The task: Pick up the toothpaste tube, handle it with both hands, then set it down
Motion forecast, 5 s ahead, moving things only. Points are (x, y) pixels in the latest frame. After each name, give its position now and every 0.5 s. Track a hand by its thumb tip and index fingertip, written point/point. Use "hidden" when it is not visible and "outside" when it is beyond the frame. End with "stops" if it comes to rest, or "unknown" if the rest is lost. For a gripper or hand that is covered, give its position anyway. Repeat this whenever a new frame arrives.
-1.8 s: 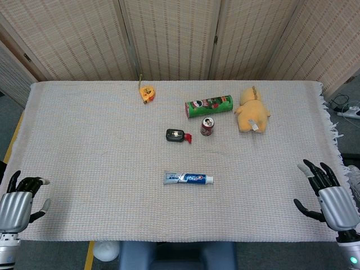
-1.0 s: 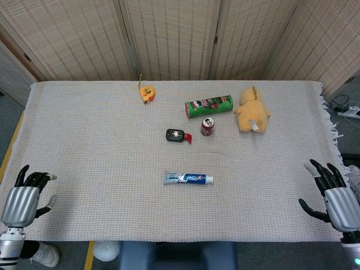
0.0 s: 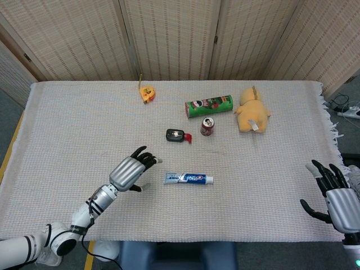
blue and white toothpaste tube: (188, 178) (188, 178) (188, 178) (188, 179) (167, 174) (155, 171) (153, 171) (151, 173) (148, 175) (146, 174) (157, 175)
left robot hand: (150, 184)/(162, 161) (166, 184)/(177, 164) (175, 186)/(182, 170) (179, 187)/(183, 174) (157, 182)/(162, 169) (146, 178)/(153, 161) (153, 178)/(161, 162) (154, 180)/(160, 166) (152, 181)/(157, 168) (150, 180)/(154, 167) (162, 180)/(166, 167)
right robot hand: (301, 200)/(306, 165) (301, 199)/(305, 164) (303, 199)/(308, 164) (303, 199)/(308, 164) (302, 199)/(308, 164) (302, 200)/(308, 165) (303, 201)/(309, 165) (303, 200)/(308, 165) (302, 199)/(307, 164) (300, 199)/(305, 164) (273, 193)/(270, 160)

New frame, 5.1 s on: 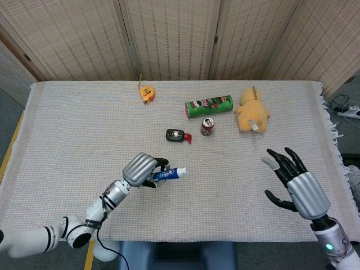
blue and white toothpaste tube: (160, 175) (175, 181) (178, 183) (179, 184) (179, 185) (179, 187) (177, 188) (172, 188) (163, 181) (159, 178) (160, 179)
left robot hand: (165, 181)/(169, 167) (178, 186)/(183, 170) (182, 188)/(187, 172) (184, 189)/(189, 174) (184, 191)/(188, 175) (183, 192)/(187, 177) (182, 194)/(186, 179) (179, 194)/(185, 180) (167, 186)/(173, 174) (162, 182)/(169, 169) (143, 176)/(151, 157)
right robot hand: (266, 191)/(262, 159) (228, 192)/(217, 161) (214, 190)/(202, 160) (205, 189)/(192, 159) (205, 187)/(192, 157) (206, 185)/(193, 155) (205, 183)/(191, 153) (204, 184)/(187, 154) (229, 183)/(219, 152) (247, 182)/(242, 151) (266, 183)/(263, 150)

